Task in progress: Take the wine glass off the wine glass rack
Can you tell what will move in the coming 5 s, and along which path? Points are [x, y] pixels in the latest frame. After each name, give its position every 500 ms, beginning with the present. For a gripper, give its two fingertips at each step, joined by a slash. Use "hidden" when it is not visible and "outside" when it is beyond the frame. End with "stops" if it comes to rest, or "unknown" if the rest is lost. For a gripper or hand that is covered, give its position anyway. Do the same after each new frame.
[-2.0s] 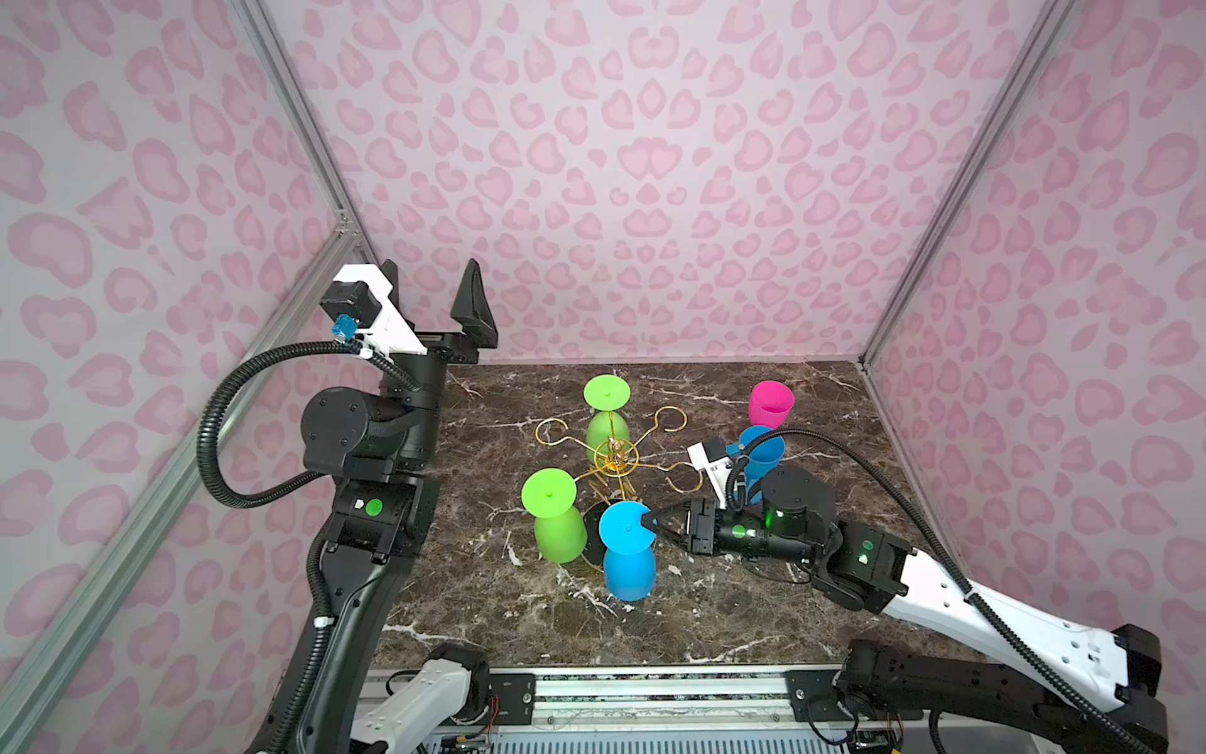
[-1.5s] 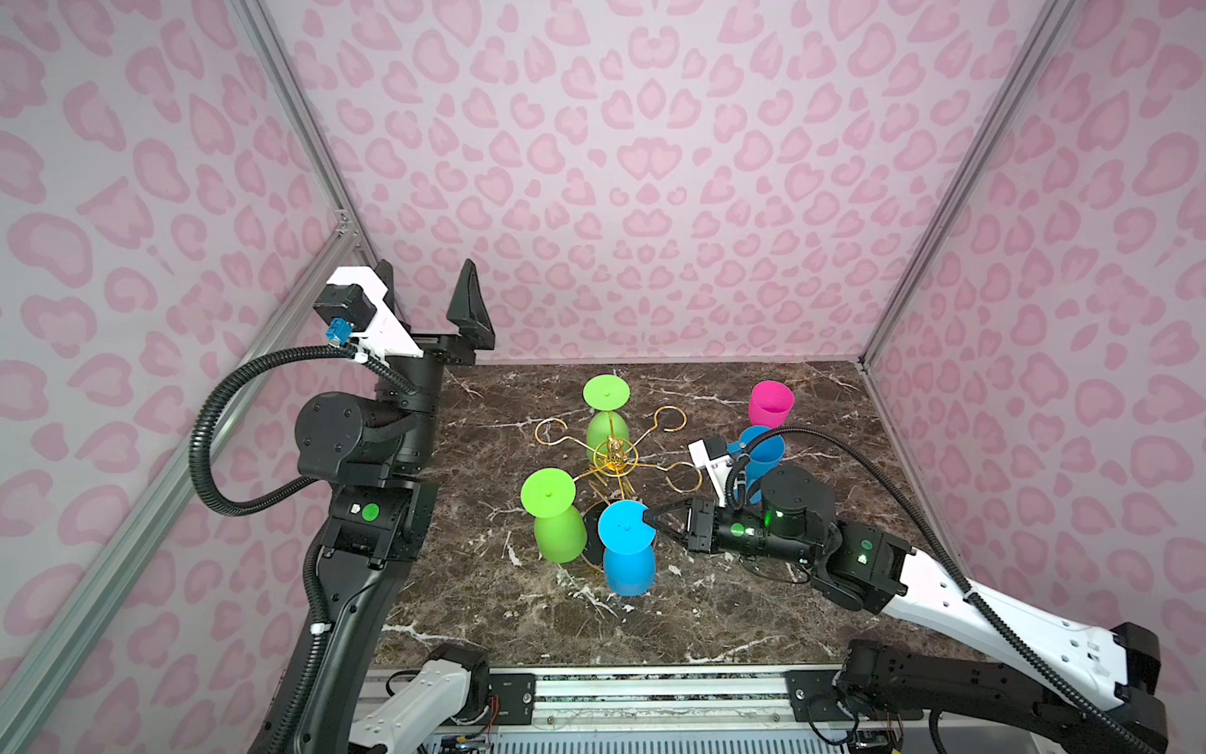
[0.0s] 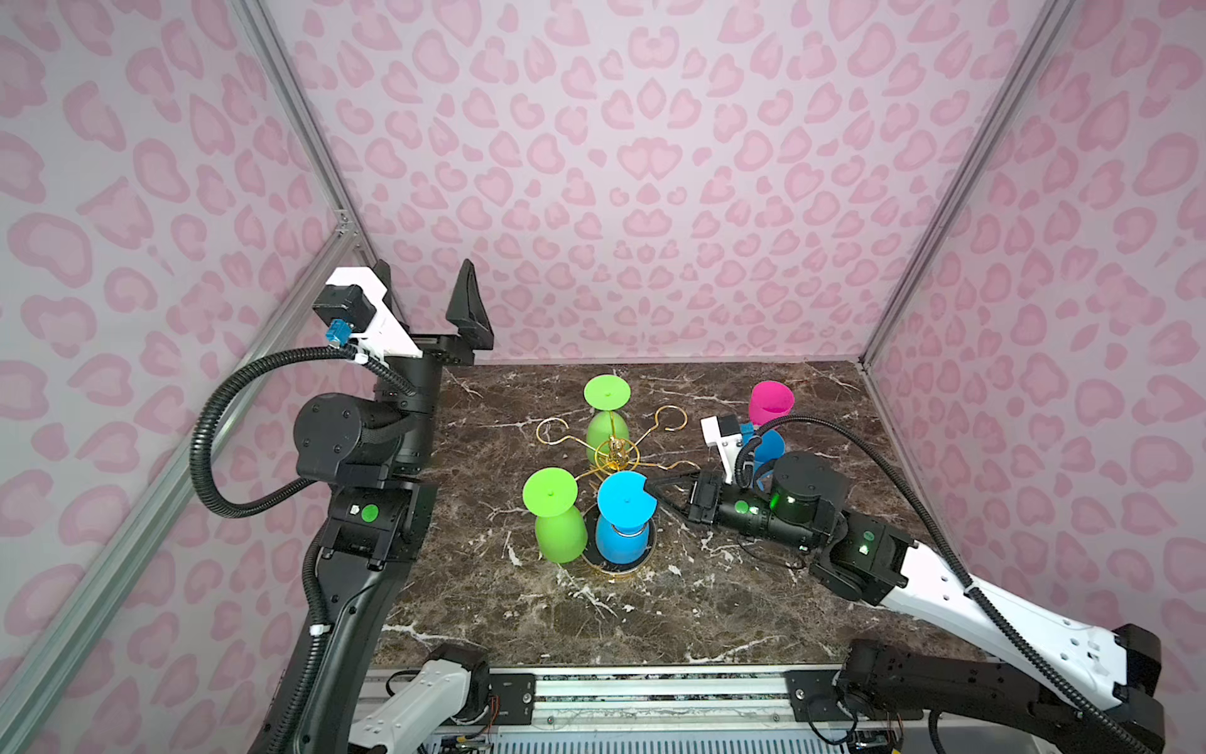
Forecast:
blue wine glass: [624, 522] [622, 520] [617, 514] [634, 525] [654, 539] [678, 549] [759, 488] [771, 381] [714, 314] [670, 298] [648, 289]
robot's left gripper: [387, 262]/[469, 263] [387, 262]/[469, 263] [386, 262]/[468, 263] [382, 261]/[465, 261] [382, 261]/[465, 261] [388, 261]/[470, 261] [398, 261]/[478, 260] [460, 260]/[505, 255] [580, 272]/[593, 275] [630, 294]/[631, 299] [641, 300]/[640, 304]
robot's right gripper: [647, 483]/[647, 483] [642, 478]/[642, 479] [637, 472]/[637, 472] [623, 488]/[623, 488] [631, 513]/[632, 513] [682, 523]/[682, 523] [779, 466]/[779, 466] [782, 360]/[783, 360] [725, 290]/[726, 290] [683, 281]/[683, 281] [661, 279]/[661, 279]

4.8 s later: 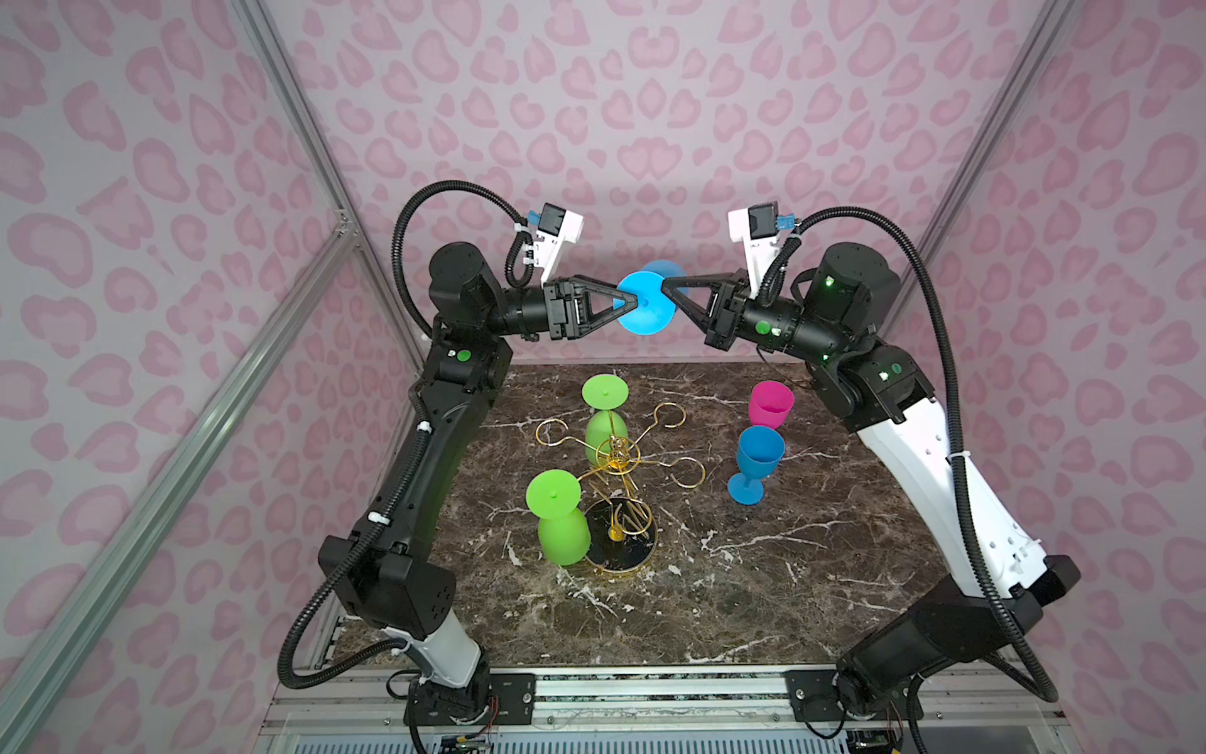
blue wine glass: [652, 296] [642, 281] [634, 268] [627, 253] [631, 266] [635, 273] [633, 275] [637, 275] [664, 265] [706, 267] [713, 312]
robot's left gripper: [636, 297]/[636, 302] [643, 301]/[643, 303] [638, 276]/[638, 276] [634, 264]/[634, 263] [634, 264]/[634, 263] [634, 264]/[633, 263] [632, 268]/[632, 267] [632, 267]/[631, 265] [637, 276]/[626, 251] [616, 261]/[623, 266] [601, 251]/[629, 288]
robot's right gripper: [665, 285]/[665, 284] [654, 275]/[655, 274] [704, 312]/[728, 292] [681, 359]/[731, 316] [644, 321]/[691, 272] [621, 298]/[665, 250] [609, 294]/[649, 248] [610, 298]/[645, 257] [624, 290]/[657, 257] [673, 277]/[707, 254] [693, 339]/[725, 316]

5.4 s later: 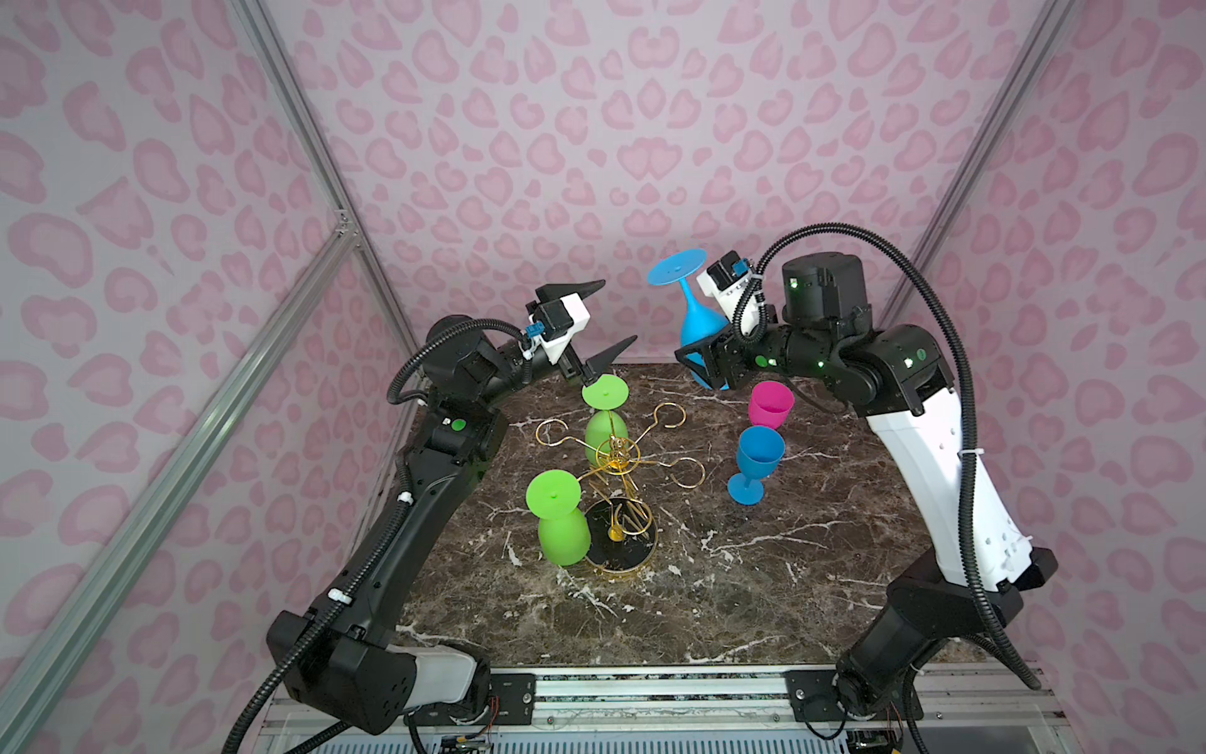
blue wine glass: [699, 330] [680, 349] [667, 360] [666, 354] [667, 343] [658, 321] [648, 300] [646, 294] [670, 276] [735, 266] [730, 322]
robot's left gripper: [604, 283]/[634, 335] [617, 285]/[637, 328] [626, 294]/[637, 318] [631, 303]/[632, 306] [620, 289]/[622, 292] [582, 264]/[584, 266] [579, 262]/[581, 264] [578, 263]/[580, 264] [559, 256]/[585, 272] [486, 271]/[540, 287] [428, 329]/[488, 331]
robot's right gripper: [678, 355]/[708, 330] [662, 377]/[690, 352] [651, 389]/[677, 362] [644, 387]/[670, 363] [660, 376]/[697, 343] [741, 353]/[769, 330] [712, 323]/[729, 310] [677, 300]/[683, 296] [687, 280]/[688, 280] [768, 261]/[769, 261] [752, 324]/[753, 324]

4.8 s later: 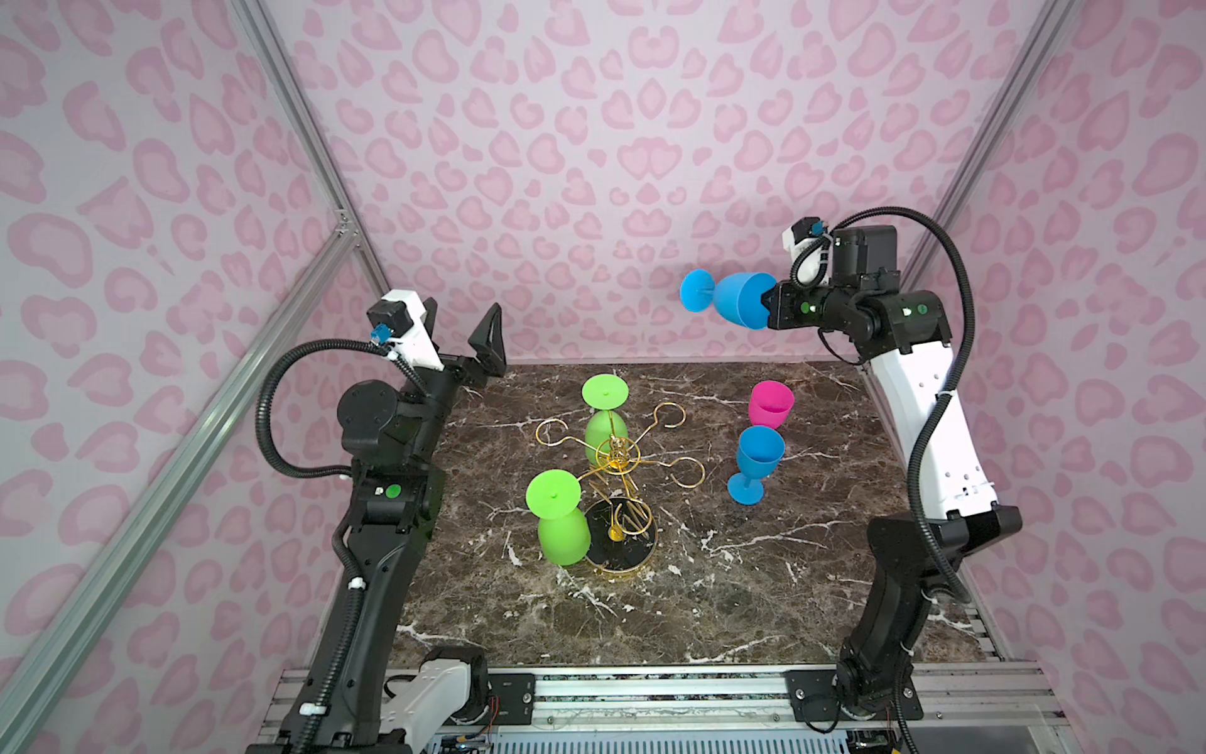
blue wine glass: [739, 298] [712, 369] [703, 405] [701, 428] [701, 435] stops
robot's left gripper: [437, 300]/[498, 306] [425, 345]/[485, 345] [428, 355]/[488, 355] [430, 354]/[490, 356] [430, 354]/[489, 356] [429, 354]/[488, 355] [435, 386]/[483, 377] [469, 477]/[499, 463] [510, 524]/[522, 511] [526, 504]/[527, 502] [525, 514]/[534, 500]
robot's right gripper: [763, 299]/[764, 298] [732, 365]/[733, 365] [722, 396]/[723, 395] [720, 415]/[721, 414] [719, 422]/[720, 422] [714, 425]/[721, 420] [716, 379]/[736, 370] [733, 347]/[770, 339] [731, 357]/[766, 348] stops

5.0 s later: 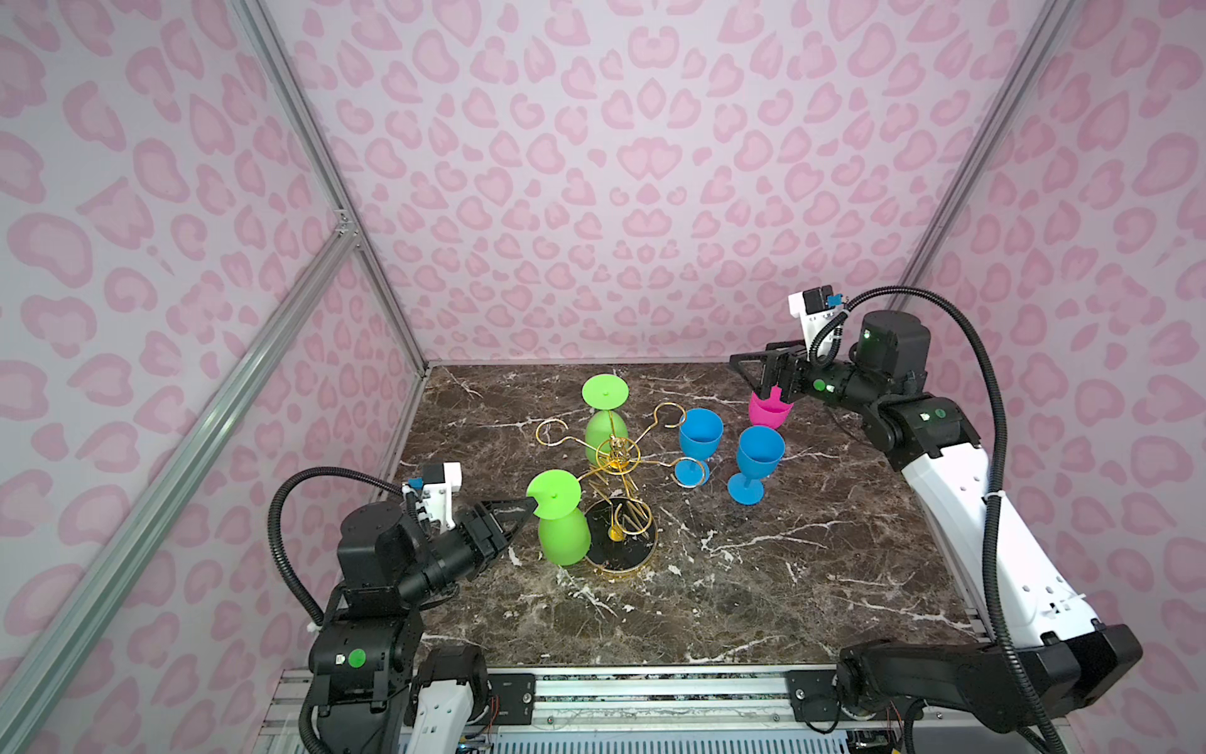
green wine glass: [560, 522] [560, 522] [560, 522] [556, 519] [552, 516] [553, 511] [559, 506] [560, 499] [560, 492] [556, 488] [539, 490]
robot's left gripper: [525, 514]/[534, 500] [527, 509]/[535, 497] [530, 502]/[536, 493] [534, 495]/[535, 492] [535, 490]/[536, 488] [535, 485]/[536, 484] [541, 478]/[541, 477] [549, 474]/[550, 472] [546, 463]/[547, 461] [542, 460]/[543, 458] [528, 465]/[529, 464]

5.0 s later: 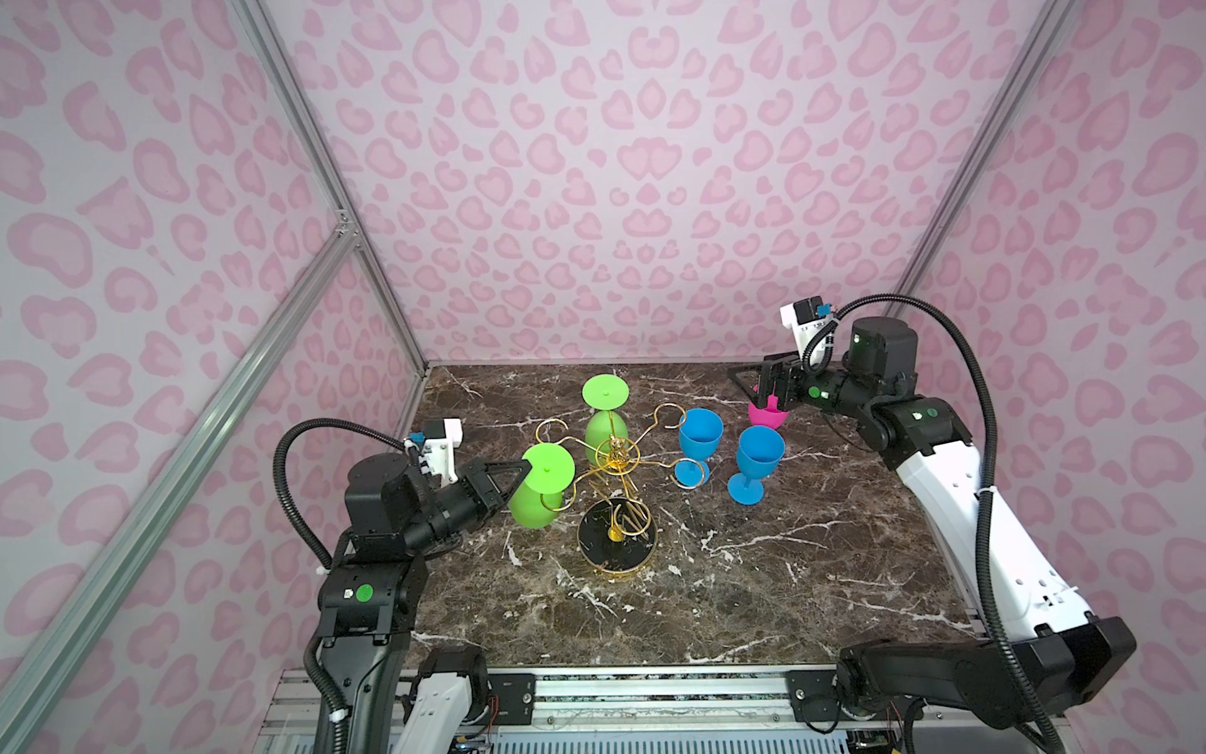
green wine glass: [539, 490] [519, 493] [502, 478] [505, 426] [548, 363] [612, 318] [644, 313] [651, 313] [653, 314] [655, 316] [667, 302]
robot's left gripper: [528, 465]/[529, 464] [511, 482]/[512, 481] [491, 466]/[492, 466] [487, 429]/[488, 429] [495, 344]/[495, 344] [573, 293]/[573, 292] [604, 287]/[604, 286] stops
robot's right gripper: [730, 371]/[764, 361] [732, 371]/[766, 360] [735, 369]/[769, 357] [737, 358]/[772, 345] [712, 381]/[743, 336] [671, 395]/[702, 334] [655, 360]/[695, 304] [633, 343]/[671, 289] [630, 337]/[662, 288] [633, 340]/[658, 300] [640, 328]/[667, 290]

